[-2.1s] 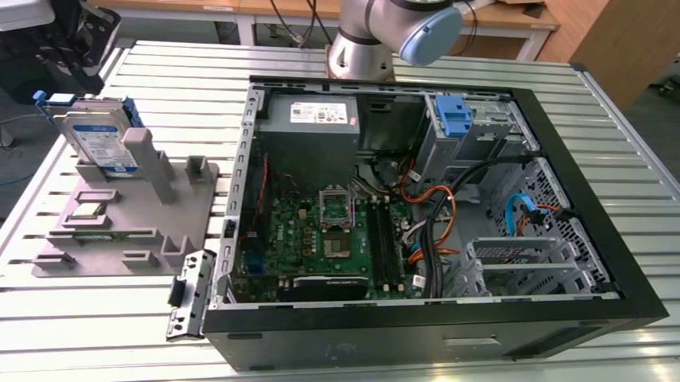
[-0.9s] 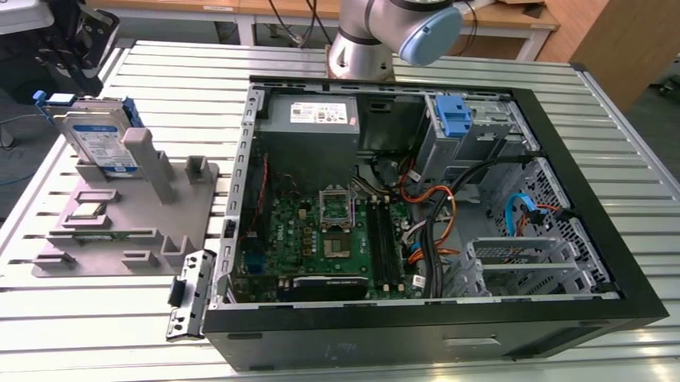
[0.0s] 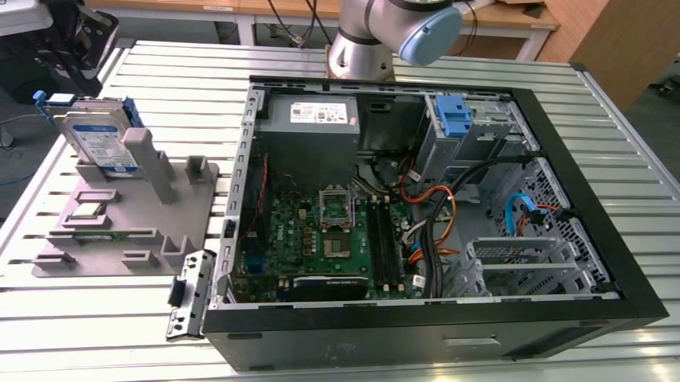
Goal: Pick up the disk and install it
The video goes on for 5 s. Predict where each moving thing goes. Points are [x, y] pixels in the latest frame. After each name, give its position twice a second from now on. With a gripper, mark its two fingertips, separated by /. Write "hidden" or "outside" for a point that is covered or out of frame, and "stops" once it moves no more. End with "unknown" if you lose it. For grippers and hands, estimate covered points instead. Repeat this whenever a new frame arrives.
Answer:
gripper: [96, 97]/[96, 97] [95, 97]/[95, 97] [95, 98]/[95, 98] [93, 98]/[93, 98] [93, 98]/[93, 98] [92, 99]/[92, 99] [88, 100]/[88, 100] [84, 98]/[84, 98] stops

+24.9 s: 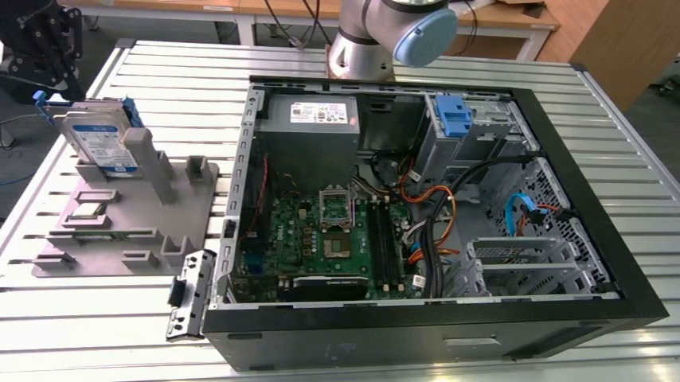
gripper: [77, 103]/[77, 103] [78, 103]/[77, 103] [78, 103]/[77, 103] [78, 104]/[78, 104] [79, 103]/[78, 103] [80, 102]/[80, 102] [80, 102]/[80, 102] [84, 98]/[77, 107] [87, 93]/[72, 112] [89, 89]/[70, 115] [92, 93]/[74, 118]

